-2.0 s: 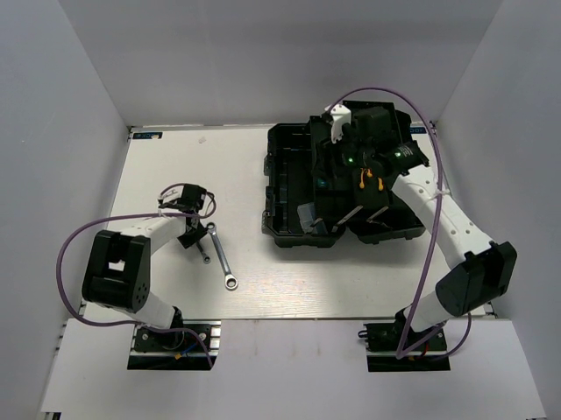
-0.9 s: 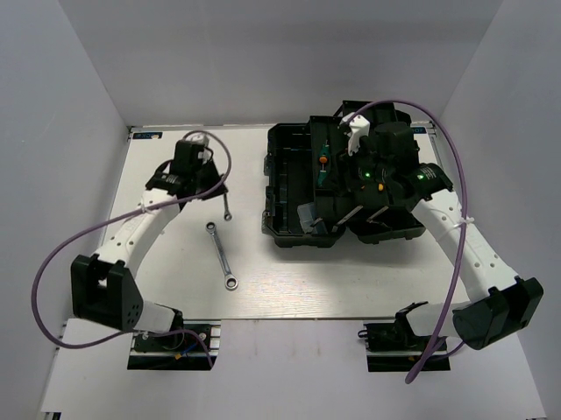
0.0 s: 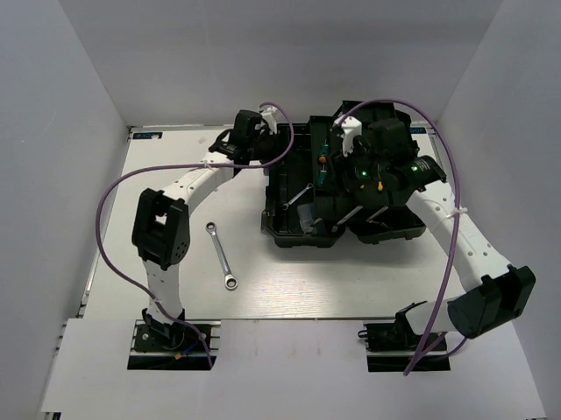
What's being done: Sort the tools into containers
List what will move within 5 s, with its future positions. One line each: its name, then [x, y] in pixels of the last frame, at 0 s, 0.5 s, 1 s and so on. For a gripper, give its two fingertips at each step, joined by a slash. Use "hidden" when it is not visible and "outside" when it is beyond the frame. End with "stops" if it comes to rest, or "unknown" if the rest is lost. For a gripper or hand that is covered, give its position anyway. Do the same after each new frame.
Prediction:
large silver ratchet wrench: [222, 256] [222, 256] [222, 256] [222, 256] [221, 255] [225, 254] [230, 248] [244, 209] [269, 174] [285, 182] [298, 193]
robot's left gripper: [287, 163]/[303, 162] [158, 190]/[185, 174] [136, 225]/[164, 211] [140, 223]/[169, 210] [137, 223]/[166, 211] [137, 223]/[166, 210] [139, 222]/[168, 210] [141, 221]/[170, 209] [142, 221]/[172, 209] [198, 209]/[227, 205] [237, 209]/[261, 207]
robot's right gripper: [321, 186]/[335, 175] [257, 212]/[266, 200] [220, 252]/[232, 237] [214, 259]/[227, 245] [217, 255]/[221, 251] [221, 254]/[225, 250] [225, 248]/[228, 244] [222, 210]/[226, 206] [270, 157]/[274, 155] [285, 163]/[293, 160] [298, 146]/[298, 146]

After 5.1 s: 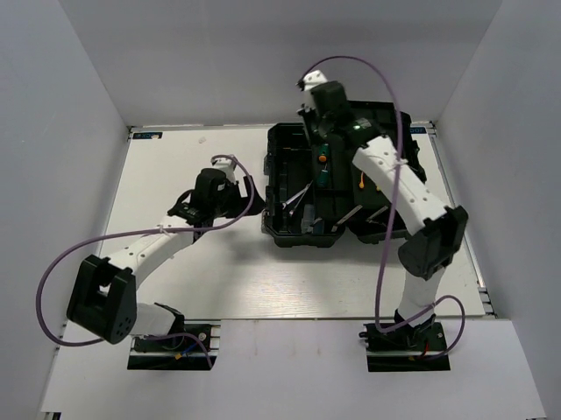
black cantilever toolbox: [347, 177] [347, 177] [347, 177] [347, 177] [347, 177] [347, 177] [346, 176] [345, 173] [334, 170] [320, 170] [316, 173]
robot's left gripper: [241, 206]/[265, 204] [256, 197]/[278, 196] [258, 197]/[280, 197] [261, 195]/[283, 195] [263, 197]/[284, 197] [271, 197]/[282, 196] [273, 196]/[283, 196] [273, 196]/[283, 196] [273, 196]/[283, 196] [281, 193]/[291, 193] [278, 193]/[287, 192]
robot's right gripper: [312, 132]/[312, 132] [430, 131]/[448, 133] [419, 155]/[438, 157] [411, 163]/[426, 165] [410, 177]/[419, 177] [412, 176]/[417, 177] [411, 167]/[416, 166] [398, 154]/[404, 152] [353, 137]/[360, 132] [296, 165]/[296, 164] [303, 170]/[307, 165]

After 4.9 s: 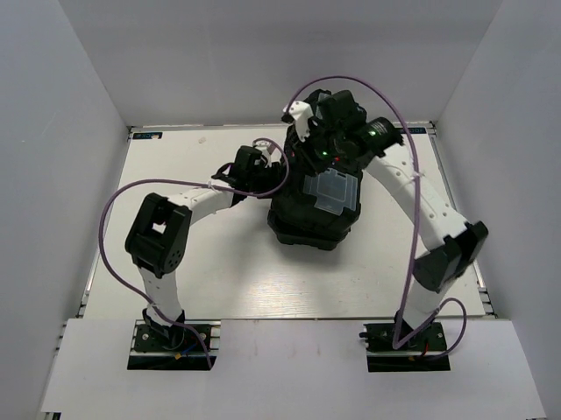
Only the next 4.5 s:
black cantilever toolbox: [317, 172] [311, 175] [308, 179] [308, 178] [308, 172] [307, 167] [307, 167] [310, 167] [319, 167] [320, 167]
robot's left gripper: [280, 193]/[290, 192] [256, 151]/[275, 151] [231, 177]/[249, 175] [225, 201]/[243, 199] [227, 204]/[244, 202] [228, 205]/[245, 203] [231, 205]/[248, 203] [254, 202]/[268, 201] [271, 205]/[283, 206] [227, 188]/[255, 189]
robot's right gripper: [297, 170]/[302, 165] [328, 174]/[336, 167] [341, 198]/[341, 198] [331, 252]/[331, 252] [335, 238]/[335, 238] [342, 224]/[342, 224] [350, 214]/[350, 214] [386, 196]/[386, 196] [397, 193]/[397, 193] [372, 194]/[401, 182]

